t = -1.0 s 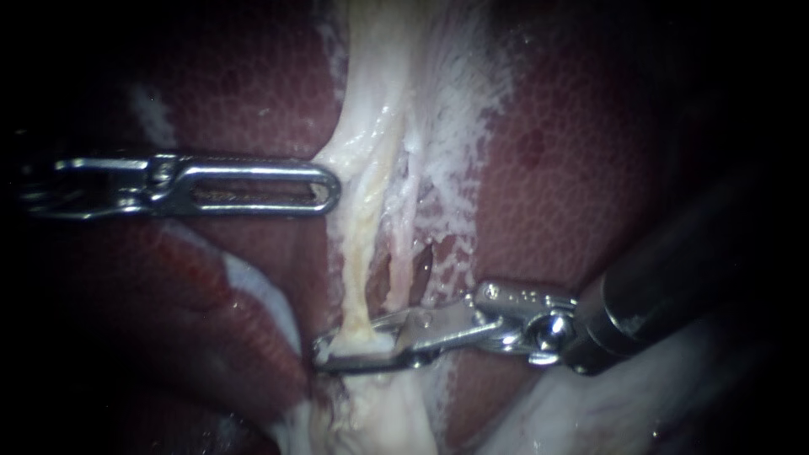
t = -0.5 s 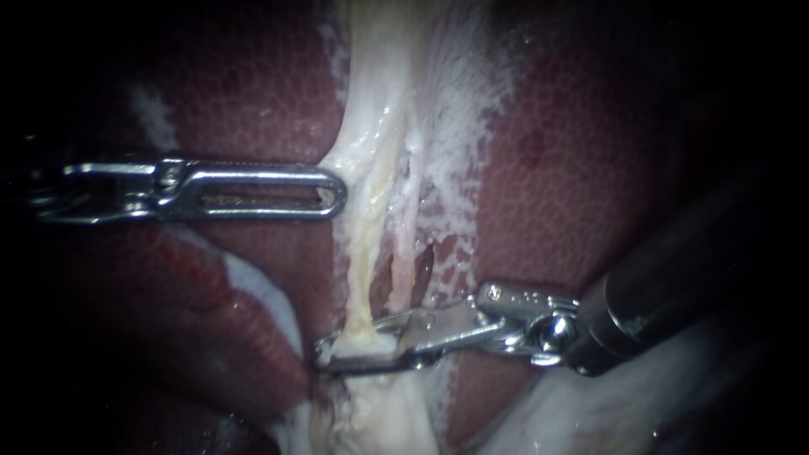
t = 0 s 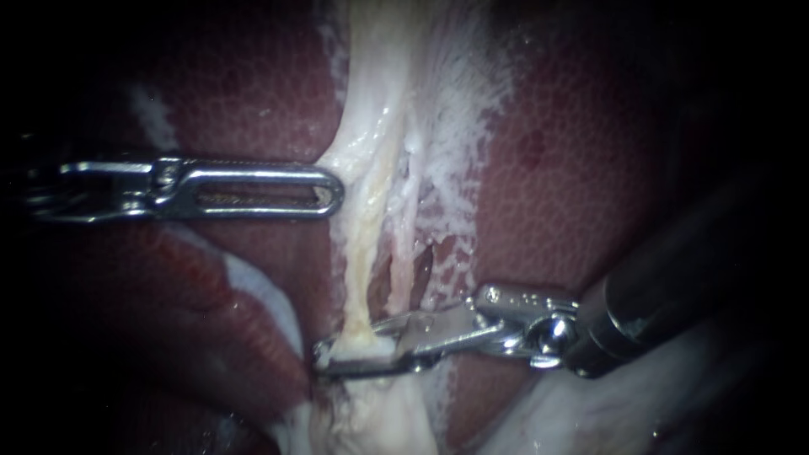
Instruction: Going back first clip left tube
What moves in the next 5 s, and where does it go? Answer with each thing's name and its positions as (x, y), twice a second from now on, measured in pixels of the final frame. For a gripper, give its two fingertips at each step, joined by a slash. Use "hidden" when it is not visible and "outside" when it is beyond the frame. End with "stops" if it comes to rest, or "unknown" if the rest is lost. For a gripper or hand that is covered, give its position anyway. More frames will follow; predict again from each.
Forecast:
right gripper: (316, 349)/(317, 370) (326, 337)/(332, 401) (320, 330)/(329, 402) (322, 319)/(335, 396) (344, 302)/(356, 381) (398, 286)/(408, 366) (460, 265)/(478, 352) (506, 228)/(520, 317) (526, 214)/(539, 305) stops

